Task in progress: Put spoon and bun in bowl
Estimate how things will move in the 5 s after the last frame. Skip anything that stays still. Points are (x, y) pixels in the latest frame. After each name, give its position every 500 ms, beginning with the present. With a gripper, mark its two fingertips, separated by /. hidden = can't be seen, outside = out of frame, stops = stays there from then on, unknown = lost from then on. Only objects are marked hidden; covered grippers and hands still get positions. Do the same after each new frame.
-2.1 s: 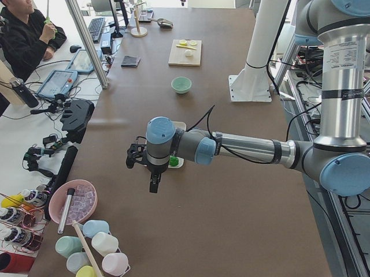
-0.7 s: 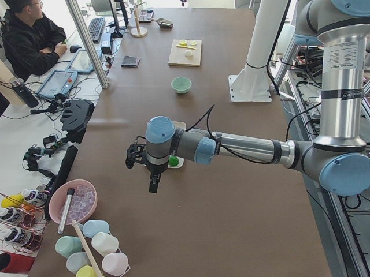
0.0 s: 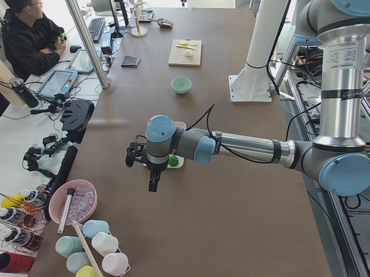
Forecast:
white spoon: hidden hidden hidden hidden (172, 132) (172, 132) (172, 132) (172, 132) (170, 127) (167, 118) (166, 104)
robot's left gripper: (154, 189)/(158, 169) (150, 183)/(155, 164) (140, 158)/(148, 142) (146, 137)/(153, 123) (158, 130)/(163, 118) (161, 130)/(166, 119) (163, 134)/(168, 123) (164, 135)/(167, 127) (165, 131)/(166, 129) (161, 120)/(162, 118) (159, 104)/(159, 102)
robot's right gripper: (183, 7)/(185, 3) (182, 7)/(184, 3) (178, 9)/(178, 5) (177, 13)/(176, 9) (176, 14)/(175, 10) (174, 18)/(174, 14) (173, 21)/(174, 17) (173, 23)/(173, 19) (173, 23)/(173, 19) (172, 29)/(173, 24) (178, 44)/(179, 39)

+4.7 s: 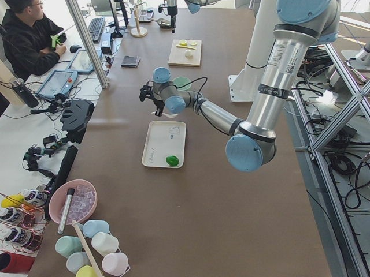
white spoon: (166, 114) (166, 98) (166, 83) (170, 80) (174, 79) (176, 83) stops
white bun: (188, 53) (188, 53) (188, 53) (187, 51) (185, 49) hidden hidden hidden hidden (177, 68) (180, 76)
robot's left gripper: (160, 115)/(161, 113) (160, 97)/(160, 95) (161, 86)/(161, 84) (161, 82)/(162, 80) (171, 80)/(171, 78) (174, 81)/(174, 80) (174, 82)/(174, 80) (164, 89)/(166, 77) (145, 108)/(150, 97) (134, 123)/(141, 112) (134, 128)/(140, 116)
robot's right gripper: (173, 35)/(174, 30) (182, 49)/(182, 43) (188, 56)/(188, 50) (188, 55)/(188, 53) (185, 50)/(185, 49) (183, 49)/(183, 48) (181, 50)/(182, 49) (178, 51)/(179, 51) (177, 58)/(177, 57) (177, 72)/(178, 71) (181, 78)/(181, 77)

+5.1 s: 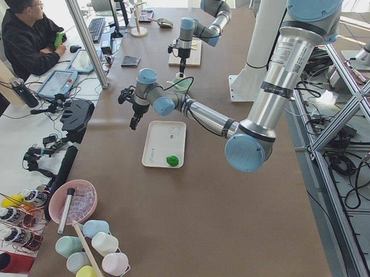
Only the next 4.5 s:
white bun: (181, 77) (184, 82) (186, 85) stops
robot's left gripper: (134, 129)/(140, 117) (135, 132)/(142, 121) (139, 132)/(146, 121) (137, 141)/(144, 128) (134, 180)/(143, 163) (143, 195)/(148, 175) (145, 193)/(149, 173) stops
robot's right gripper: (181, 78)/(181, 77) (181, 69)/(182, 63) (178, 45)/(177, 39) (176, 28)/(177, 22) (177, 15)/(177, 10) (181, 11)/(181, 6) stops

